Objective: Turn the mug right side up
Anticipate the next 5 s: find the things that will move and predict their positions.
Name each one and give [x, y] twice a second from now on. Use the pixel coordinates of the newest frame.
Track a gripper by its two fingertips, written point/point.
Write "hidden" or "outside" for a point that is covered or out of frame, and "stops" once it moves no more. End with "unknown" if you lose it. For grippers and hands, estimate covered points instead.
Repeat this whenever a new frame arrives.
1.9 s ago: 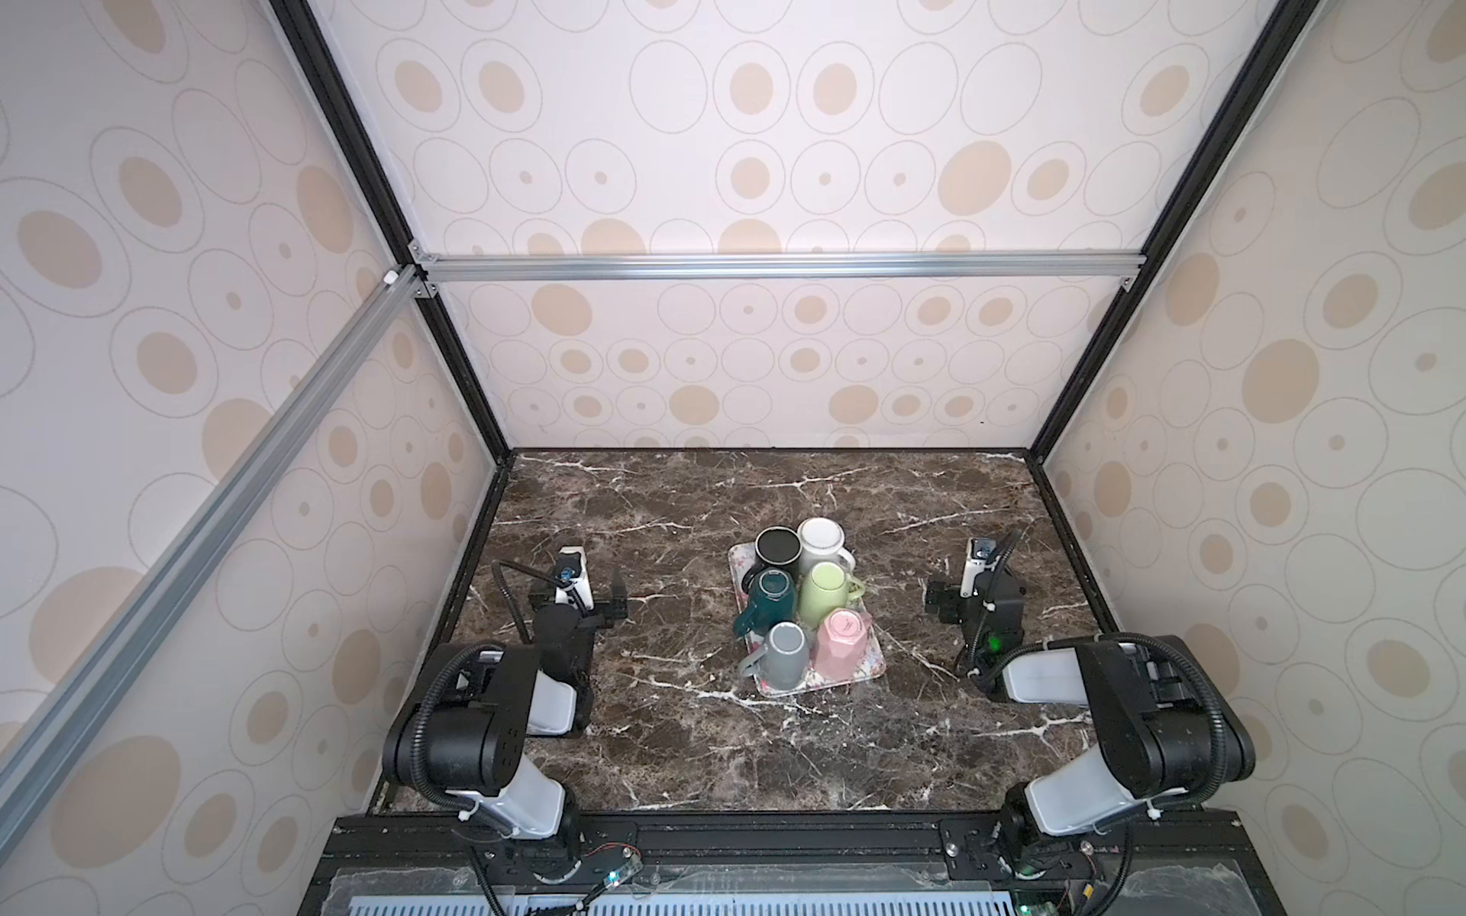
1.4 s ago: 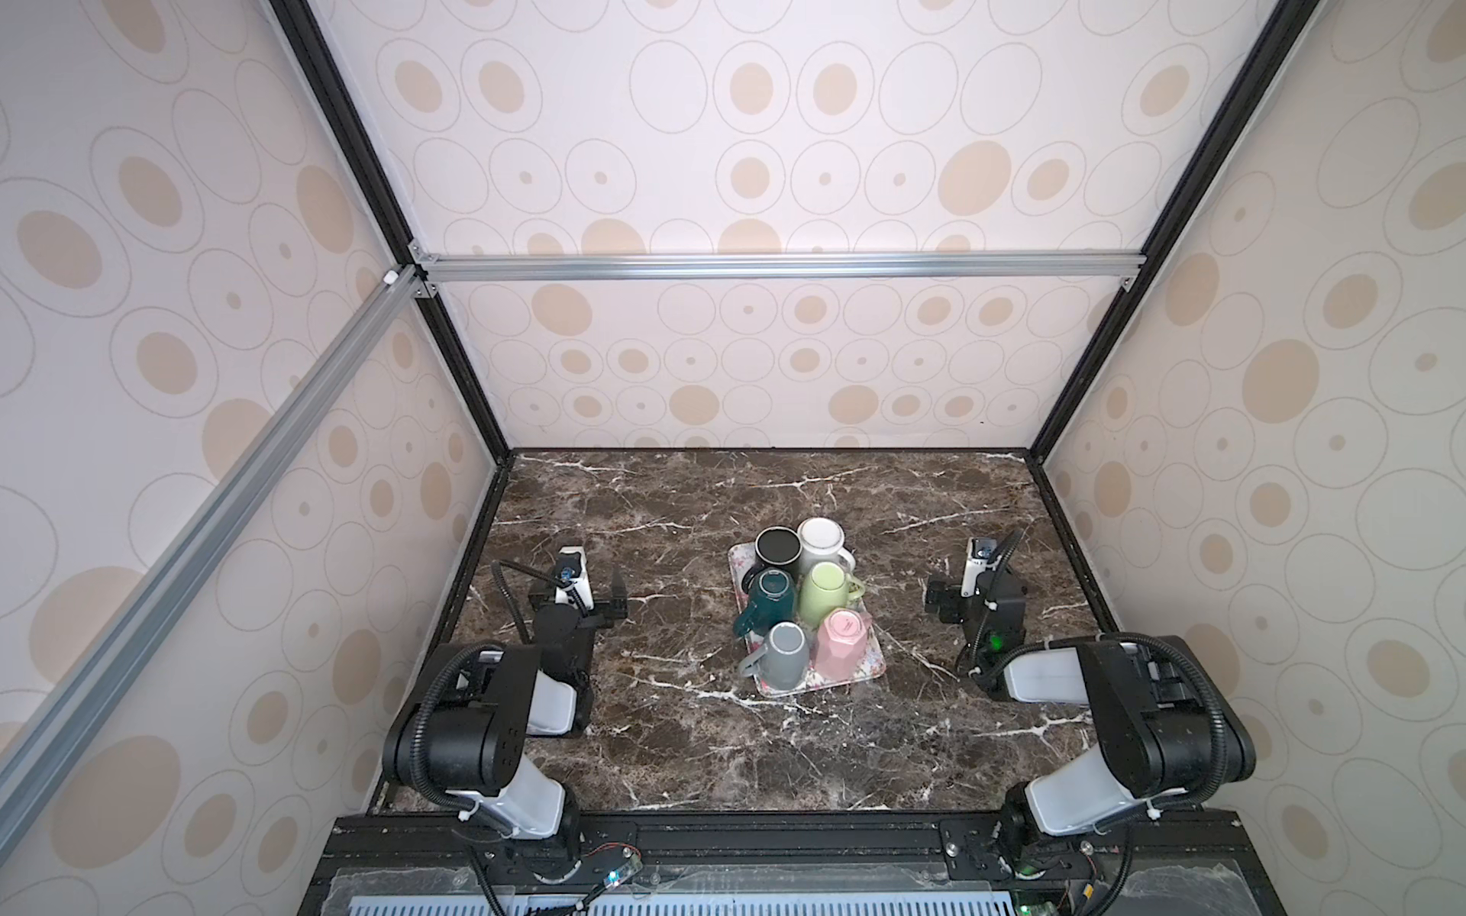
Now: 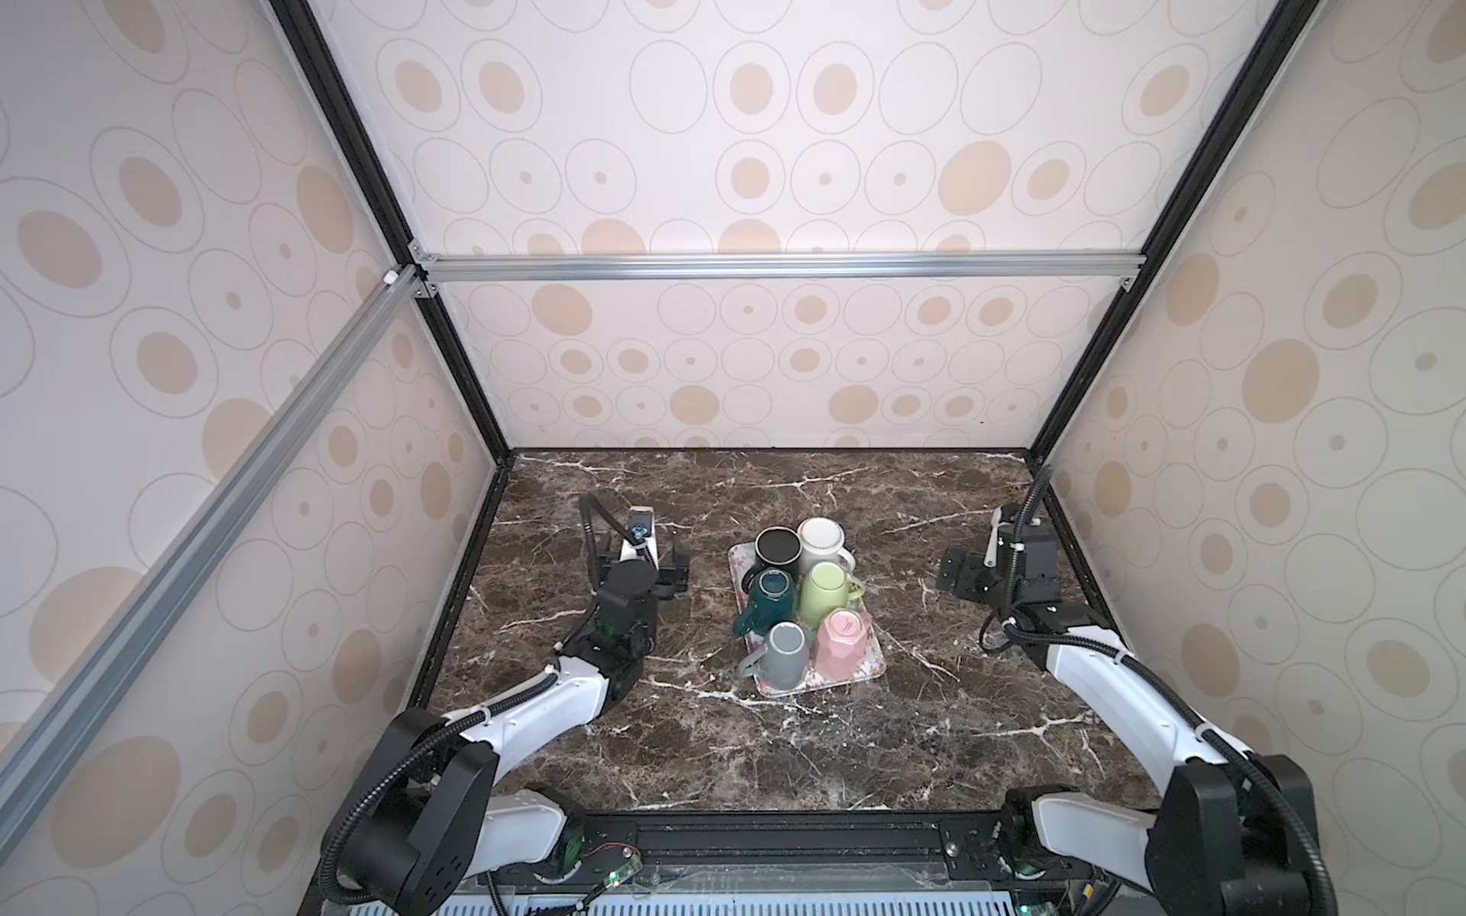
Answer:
left gripper: [680, 552]/[687, 584] [747, 604]/[739, 641] [765, 632]/[749, 674] [763, 641]/[746, 679] [764, 647]/[750, 682] [768, 655]/[752, 684] [770, 657]/[754, 682] stops
right gripper: [946, 552]/[939, 584] [930, 584]/[932, 619] [920, 602]/[932, 636] [916, 610]/[932, 641] stops

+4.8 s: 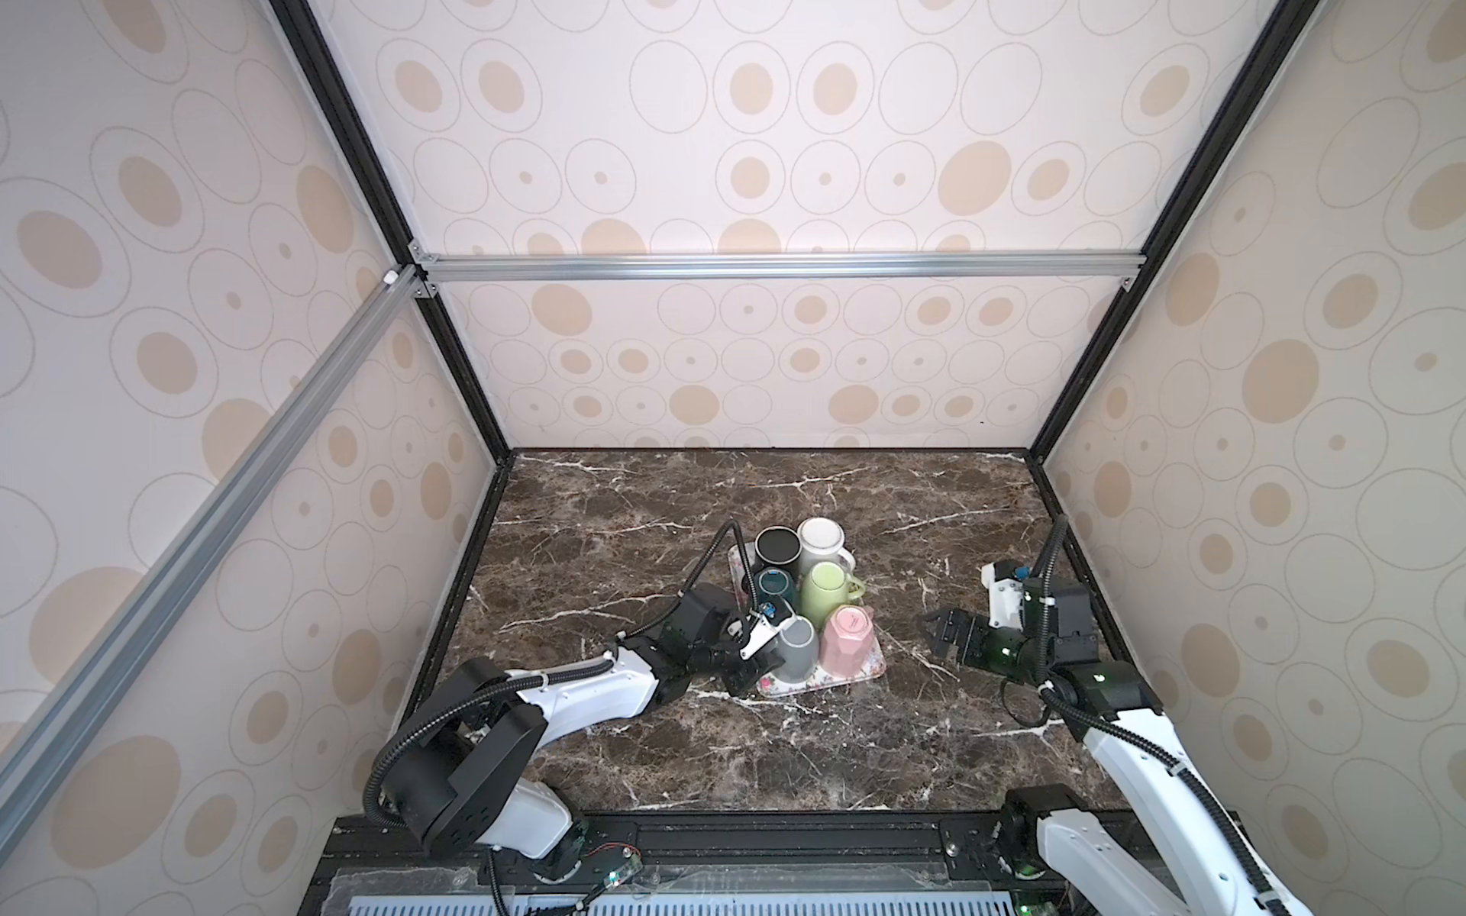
left gripper: [781, 657]/[761, 678] [779, 662]/[761, 680] [779, 661]/[761, 680] [779, 658]/[761, 677] [780, 654]/[762, 674] [781, 652]/[767, 668] [781, 650]/[770, 664] [781, 650]/[772, 662] [780, 648]/[771, 660] stops

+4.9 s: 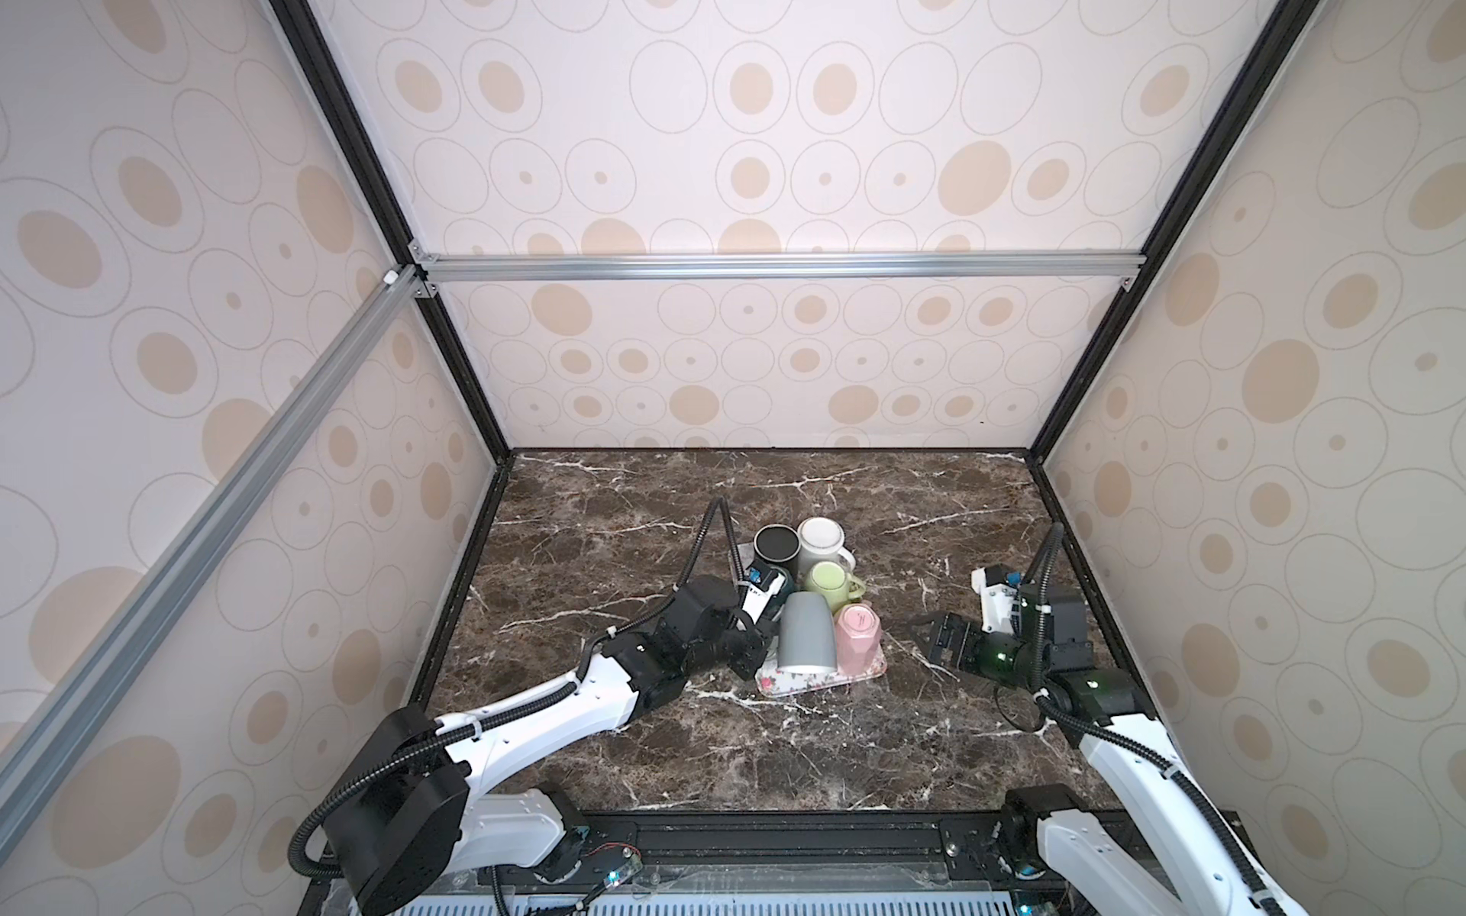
grey mug: [806, 632] [809, 628] [811, 621] [810, 606] [808, 580] [805, 553] [808, 539] [818, 537] [824, 537] stops
left gripper: [777, 634]/[767, 650] [777, 632]/[770, 645] [779, 628]/[770, 642] [779, 619]/[773, 633] [782, 601]/[777, 612] [785, 582]/[782, 592] [790, 572]/[788, 581] [798, 570]/[796, 579] [803, 569]/[801, 578] stops
right gripper: [912, 625]/[925, 657] [899, 620]/[919, 654] [881, 619]/[906, 654] [867, 622]/[892, 657] [860, 620]/[886, 657] [853, 617]/[880, 657] [833, 608]/[864, 652] [818, 594]/[848, 643] [816, 583]/[843, 635] [819, 573]/[842, 626] [823, 567]/[841, 617]

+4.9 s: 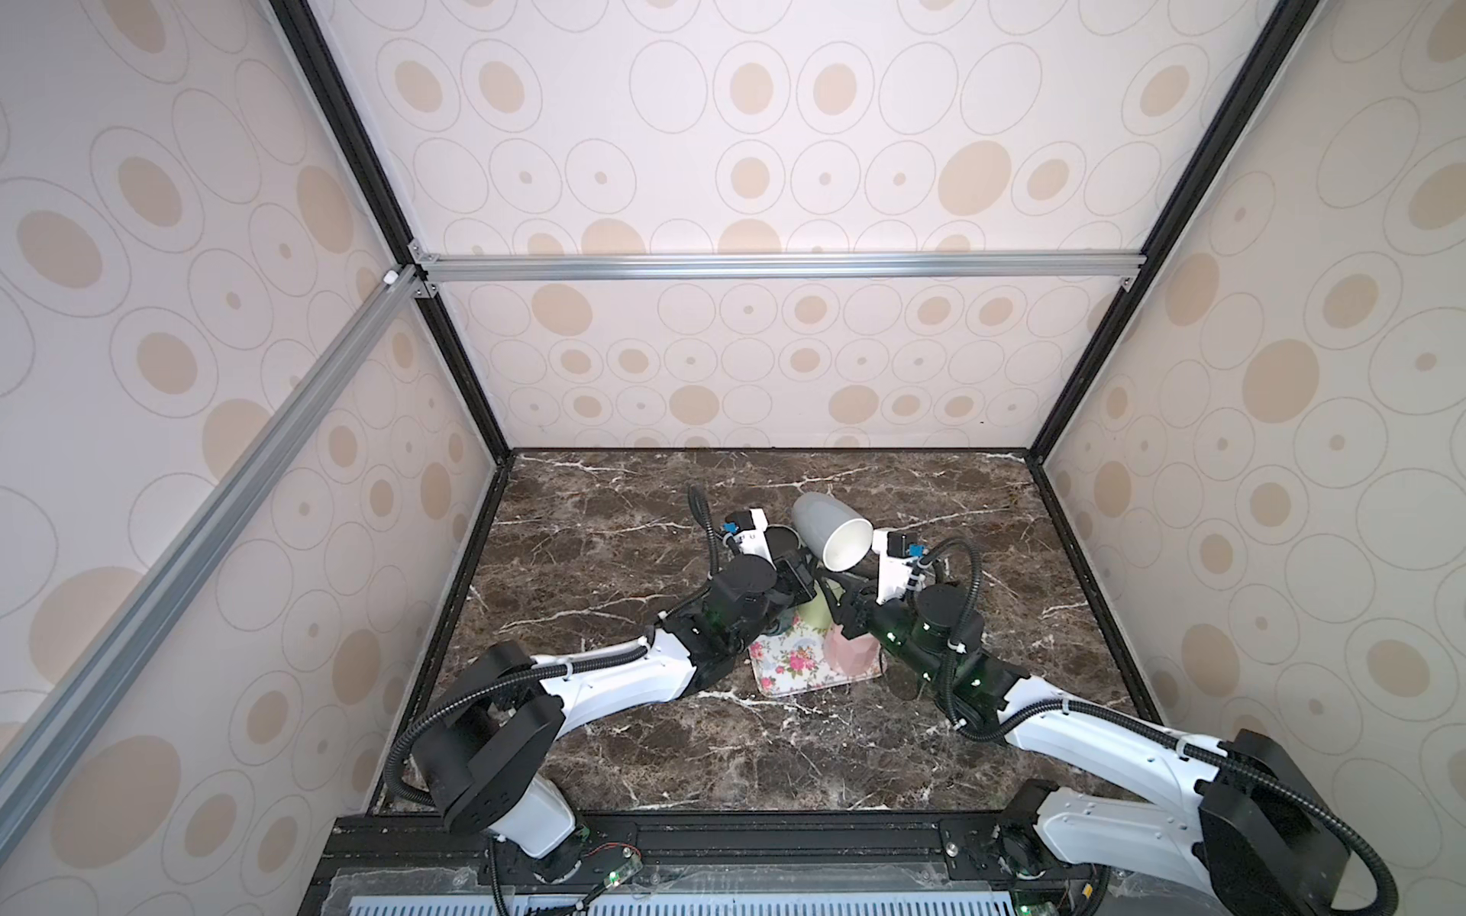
grey mug: [832, 531] [833, 529] [835, 526] [838, 525] [846, 527] [854, 529] [871, 533] [930, 534] [961, 534] [978, 531] [978, 518]
left gripper: [811, 563]/[809, 572] [813, 559]/[814, 572] [816, 555]/[820, 571] [818, 551]/[825, 571] [821, 548]/[830, 578] [825, 545]/[834, 584] [817, 558]/[820, 600] [812, 563]/[814, 608] [801, 574]/[805, 617] [790, 588]/[794, 631] [787, 606]/[777, 658]
right gripper: [822, 568]/[841, 618] [825, 565]/[841, 612] [827, 561]/[841, 605] [830, 558]/[841, 599] [837, 556]/[846, 592] [843, 554]/[850, 586] [862, 560]/[863, 586] [913, 557]/[910, 583] [943, 551]/[937, 575] [960, 541]/[953, 564] [963, 523]/[956, 547]

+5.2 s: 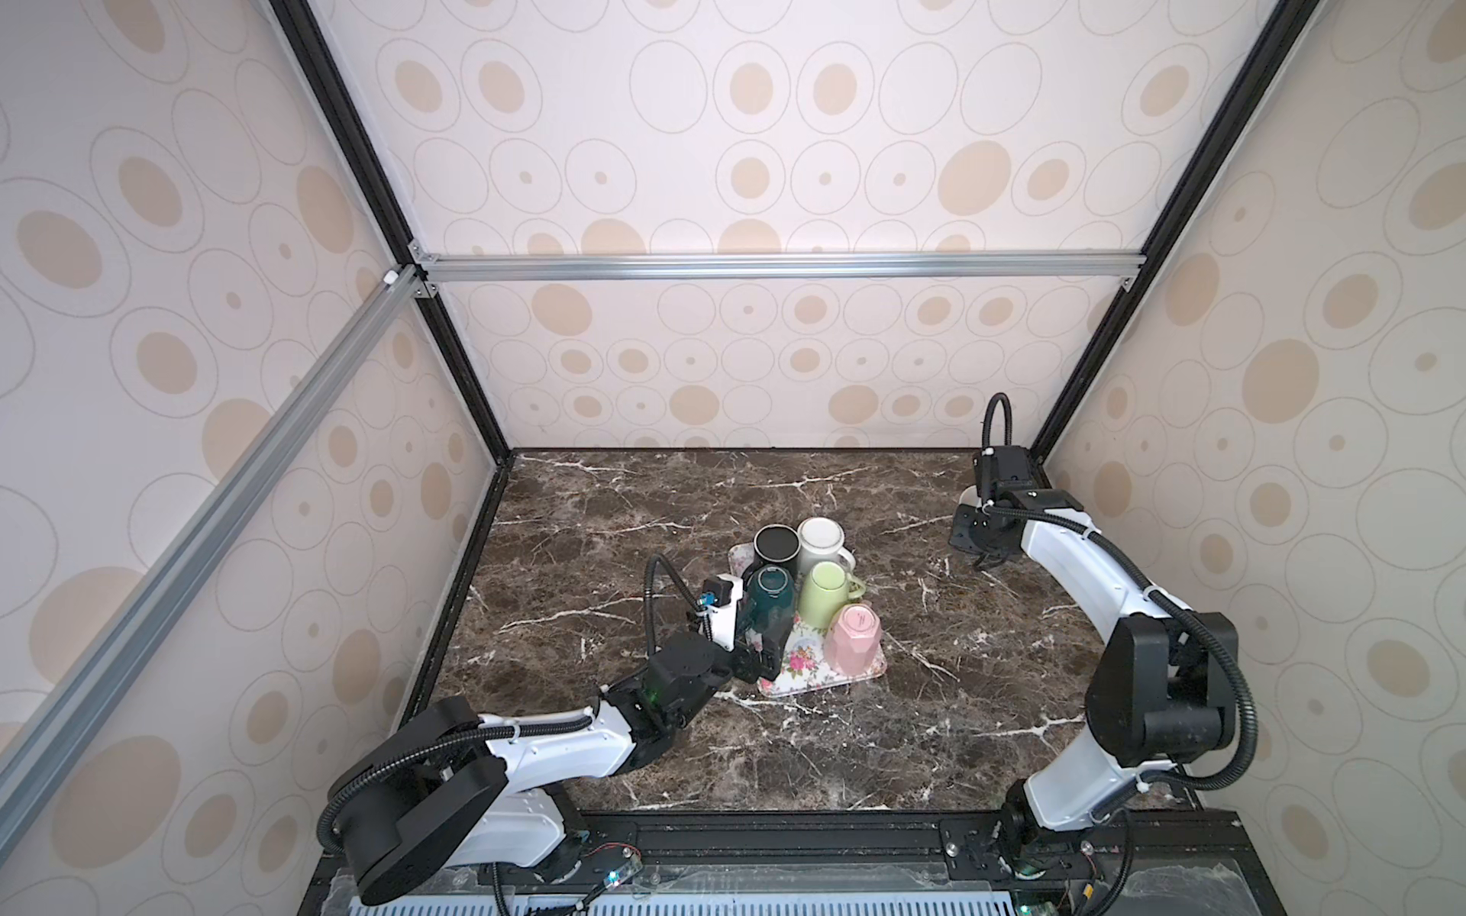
left gripper: [786, 614]/[770, 669] [787, 614]/[768, 670] [788, 614]/[767, 671] [788, 614]/[767, 671] [788, 614]/[767, 671] [786, 611]/[767, 671] [777, 611]/[765, 669] [786, 600]/[782, 640] [799, 610]/[789, 647] [799, 605]/[784, 646] [792, 592]/[776, 636]
right gripper: [964, 515]/[957, 540] [956, 510]/[952, 537] [948, 504]/[946, 534] [948, 500]/[945, 532] [948, 497]/[944, 531] [935, 499]/[935, 536] [875, 531]/[877, 572] [869, 575]/[885, 609] [874, 601]/[894, 634] [875, 610]/[897, 645] [873, 611]/[896, 648]

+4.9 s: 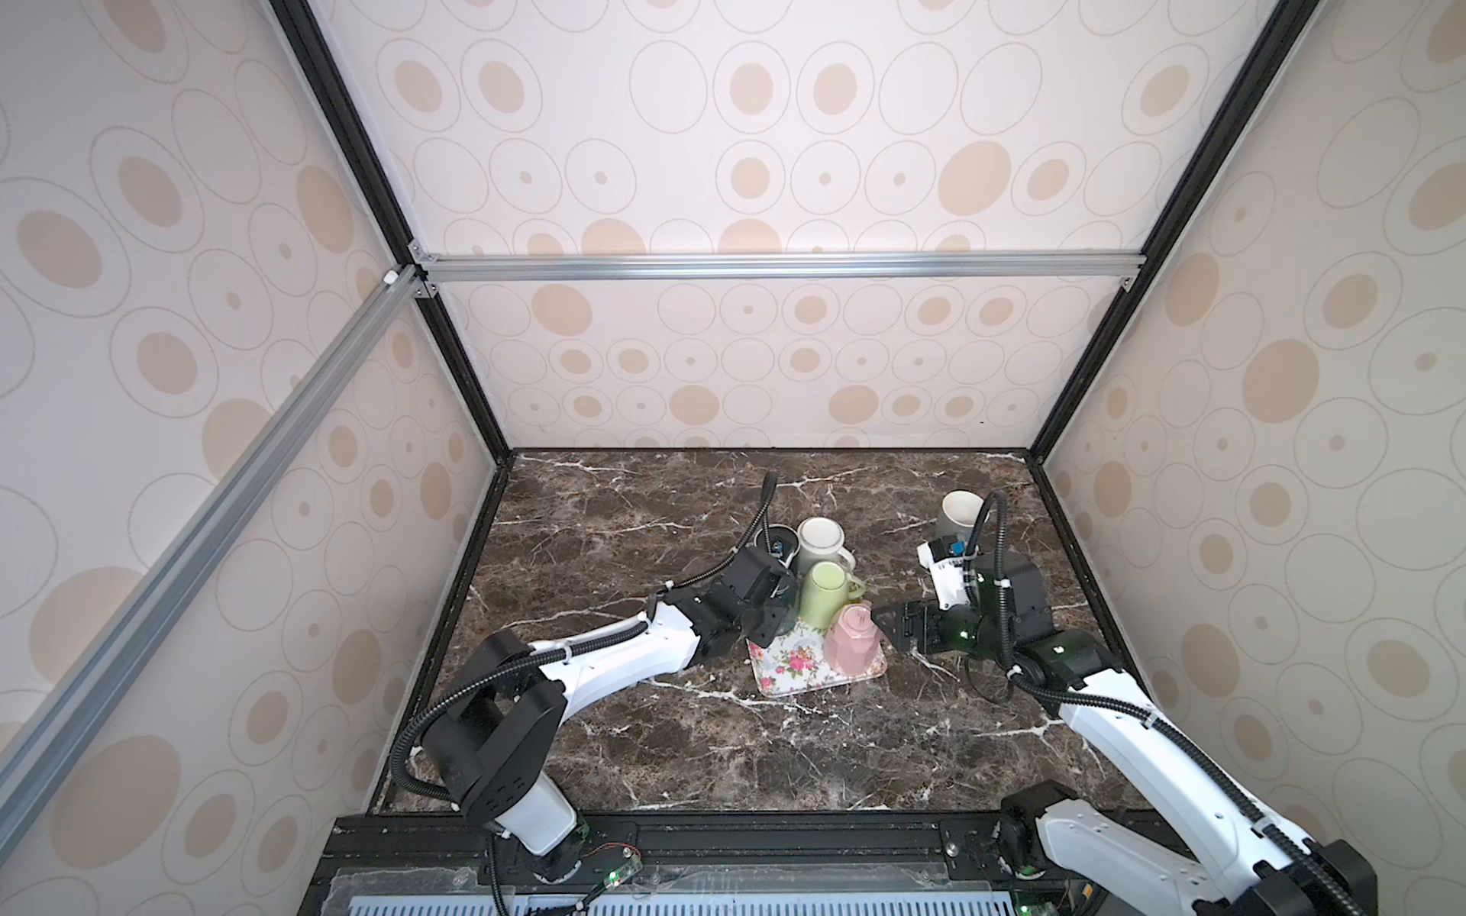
dark teal mug: [772, 600] [774, 597] [778, 592] [781, 589] [783, 587] [783, 586] [783, 586] [782, 586] [779, 582] [789, 558] [799, 534]
left gripper: [793, 591]/[777, 637] [791, 594]/[771, 635] [792, 599]/[771, 634] [793, 602]/[770, 634] [791, 604]/[768, 634] [783, 612]/[767, 632] [780, 615]/[767, 631] [775, 616]/[766, 630] [770, 610]/[761, 626] [774, 593]/[764, 607] [781, 568]/[774, 582]

